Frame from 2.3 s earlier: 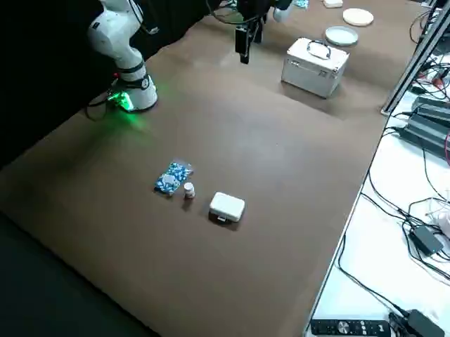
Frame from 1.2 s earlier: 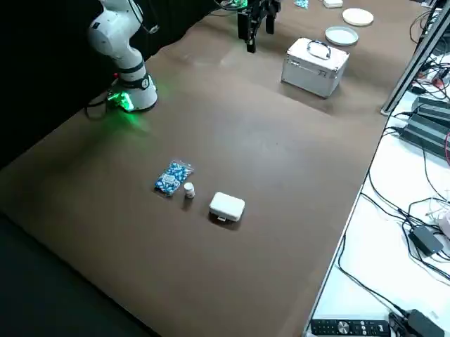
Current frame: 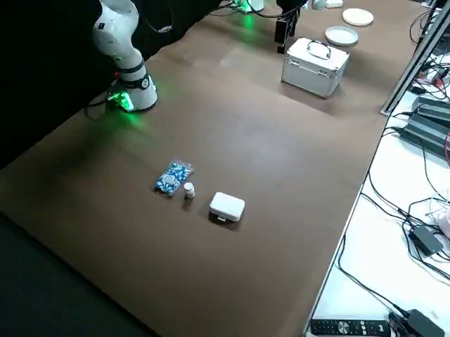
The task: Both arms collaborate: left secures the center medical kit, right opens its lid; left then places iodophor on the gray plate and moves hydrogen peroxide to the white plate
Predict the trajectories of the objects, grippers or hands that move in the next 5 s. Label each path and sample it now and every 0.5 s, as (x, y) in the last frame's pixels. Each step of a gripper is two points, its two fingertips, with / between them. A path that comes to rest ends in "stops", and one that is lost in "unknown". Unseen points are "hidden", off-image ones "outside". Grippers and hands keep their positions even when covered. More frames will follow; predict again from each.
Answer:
left gripper: (281, 53)/(291, 36) (286, 51)/(295, 34) (292, 49)/(300, 33) (301, 46)/(316, 39) (310, 44)/(334, 46) (313, 44)/(337, 48) (315, 44)/(334, 48) (317, 45)/(331, 48) stops
right gripper: outside outside (324, 22)/(342, 29) (322, 30)/(339, 36) (319, 40)/(336, 45) (317, 45)/(335, 50) (316, 48)/(334, 54) (315, 52)/(333, 58) stops

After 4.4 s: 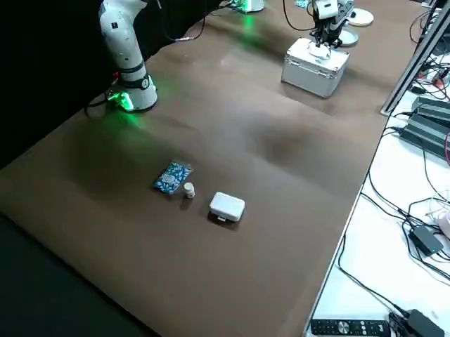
left gripper: (317, 46)/(330, 49) (316, 47)/(329, 49) (316, 47)/(329, 49) (315, 47)/(329, 49) (315, 46)/(328, 49) (314, 45)/(326, 47) (310, 48)/(322, 50) (306, 52)/(318, 53) (302, 56)/(314, 57) (300, 58)/(313, 60) (300, 64)/(312, 65)

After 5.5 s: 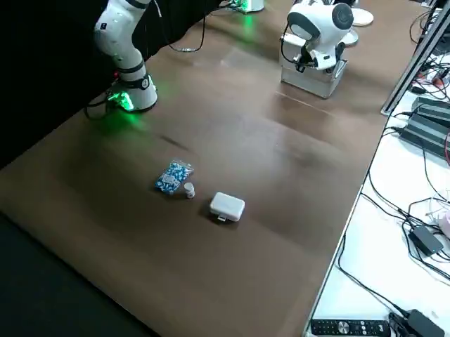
left gripper: (299, 70)/(311, 71) (295, 78)/(309, 73) (291, 86)/(306, 76) (290, 88)/(304, 73) (291, 78)/(303, 62) (283, 71)/(295, 54) (274, 64)/(286, 46) (266, 58)/(279, 39) (261, 57)/(274, 39) (257, 57)/(270, 39) (257, 57)/(270, 39)
right gripper: (315, 54)/(333, 60) (315, 52)/(333, 58) (315, 50)/(333, 56) (313, 47)/(330, 52) (307, 40)/(324, 45) (302, 42)/(319, 47) (297, 44)/(314, 49) (294, 46)/(310, 51) (296, 49)/(313, 53) (298, 51)/(315, 56) (299, 54)/(313, 58)

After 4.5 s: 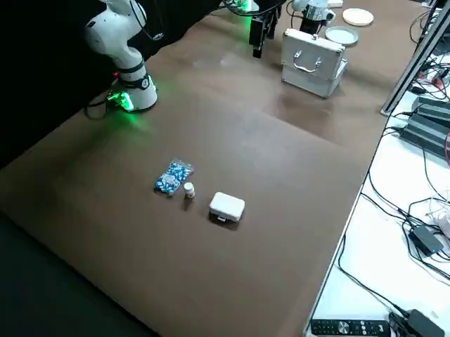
right gripper: (298, 51)/(315, 55) (299, 54)/(313, 57) (300, 57)/(311, 59) (302, 58)/(310, 60) (315, 46)/(324, 48) (328, 34)/(337, 36) (337, 25)/(347, 27) outside outside outside outside

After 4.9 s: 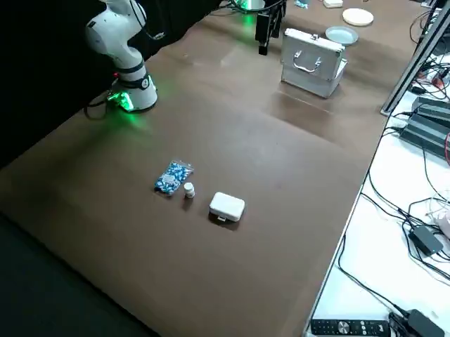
brown iodophor bottle with orange cap: hidden hidden (356, 12) (352, 17) (347, 24) (342, 30) stops
left gripper: (262, 54)/(275, 37) (264, 54)/(276, 37) (265, 55)/(277, 37) (268, 55)/(279, 37) (271, 54)/(282, 37) (274, 54)/(284, 37) (274, 54)/(285, 37) (275, 53)/(285, 37) (274, 54)/(284, 37) stops
right gripper: outside outside (352, 10)/(361, 13) (348, 15)/(356, 18) (342, 21)/(351, 24) (338, 25)/(347, 29) (342, 14)/(354, 18) (346, 4)/(361, 7) (346, 4)/(359, 4) (347, 5)/(357, 0) (340, 16)/(350, 9)

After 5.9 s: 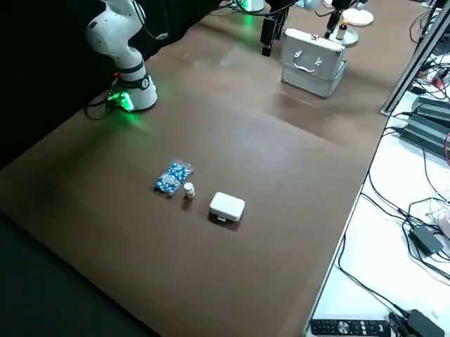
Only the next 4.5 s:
right gripper: (327, 38)/(337, 26) (323, 45)/(333, 34) (319, 53)/(329, 42) (317, 56)/(327, 45) (316, 58)/(324, 48) (316, 58)/(323, 50) (317, 56)/(322, 51) (321, 51)/(326, 45) (325, 46)/(329, 40) (327, 42)/(331, 36)

